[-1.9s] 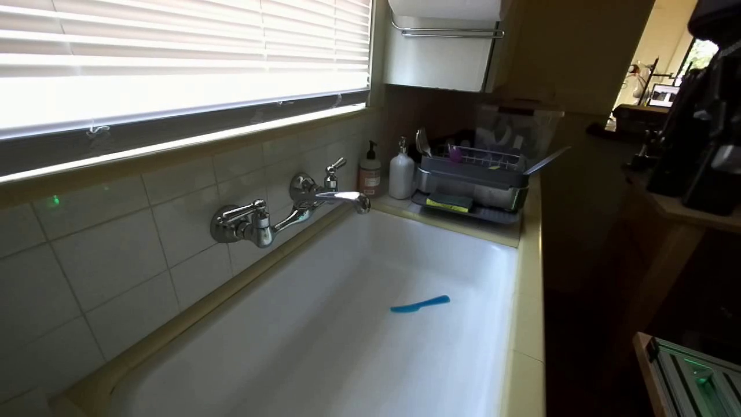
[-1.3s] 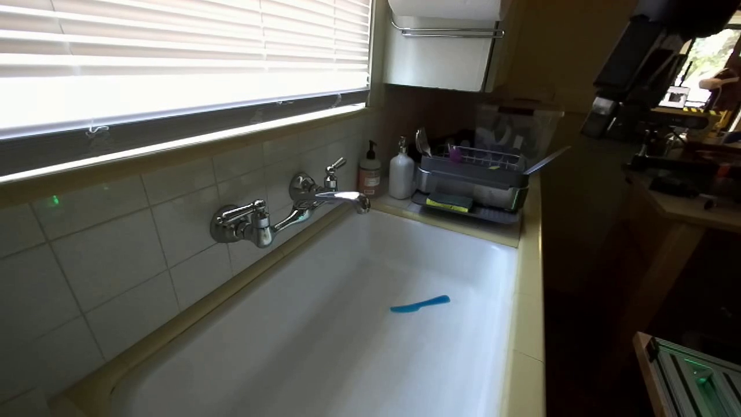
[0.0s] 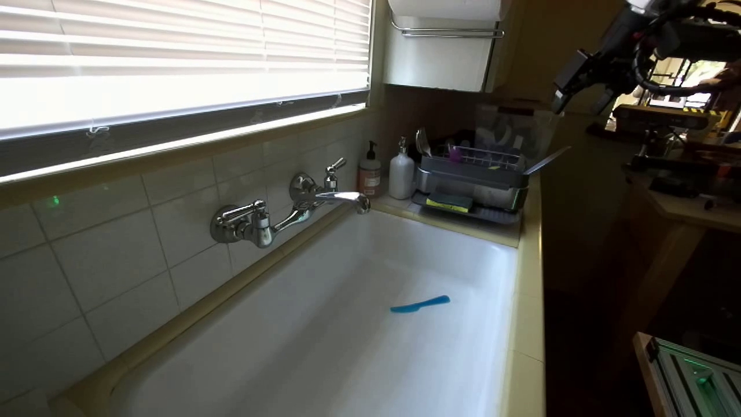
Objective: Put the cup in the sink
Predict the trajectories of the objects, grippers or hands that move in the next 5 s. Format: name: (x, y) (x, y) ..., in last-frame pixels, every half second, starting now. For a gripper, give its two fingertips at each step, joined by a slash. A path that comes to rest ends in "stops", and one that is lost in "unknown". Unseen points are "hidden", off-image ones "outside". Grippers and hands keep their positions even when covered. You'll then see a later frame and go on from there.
gripper: (592, 112)/(556, 112) (588, 111)/(548, 106) (564, 113)/(528, 105) (545, 117)/(511, 112) (538, 120)/(505, 117) (535, 121)/(503, 118) (520, 138)/(490, 131) (517, 146)/(487, 142) (507, 151)/(479, 147) (503, 159)/(474, 156) (500, 165)/(472, 162)

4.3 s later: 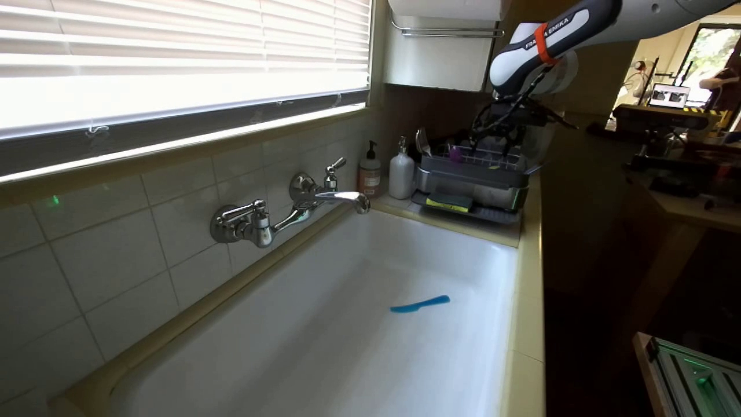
purple plastic cup: hidden hidden hidden hidden (477, 173) (476, 165) (475, 151) (475, 139) (474, 137) (471, 145) (463, 159)
gripper: (504, 156)/(475, 153) (501, 163)/(472, 160) (500, 168)/(471, 166) (494, 173)/(475, 172) (493, 166)/(474, 164) (490, 157)/(471, 155) (490, 141)/(471, 140) (492, 128)/(473, 128) (492, 125)/(473, 125) (488, 136)/(470, 137) (475, 155)/(458, 158)

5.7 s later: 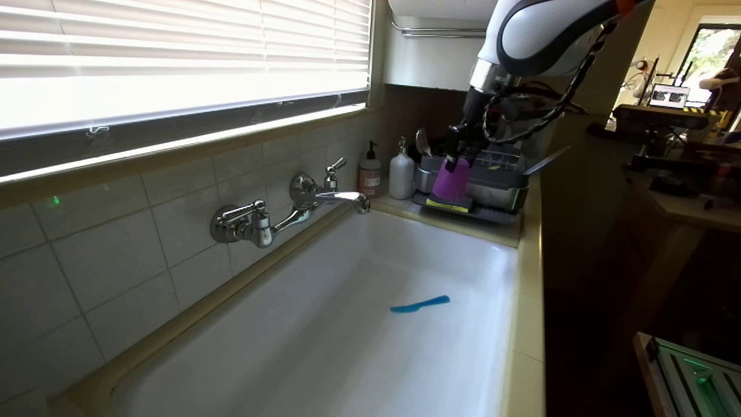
purple plastic cup: (452, 178) (434, 202) (417, 228) (408, 252) (401, 267) (394, 276) stops
gripper: (467, 166)/(451, 171) (452, 182)/(436, 187) (430, 214)/(415, 221) (420, 239)/(406, 248) (411, 254)/(399, 263) (403, 263)/(391, 272) (401, 262)/(387, 275) (397, 258)/(380, 271) (397, 244)/(379, 257) (409, 227)/(390, 239) (421, 216)/(403, 227)

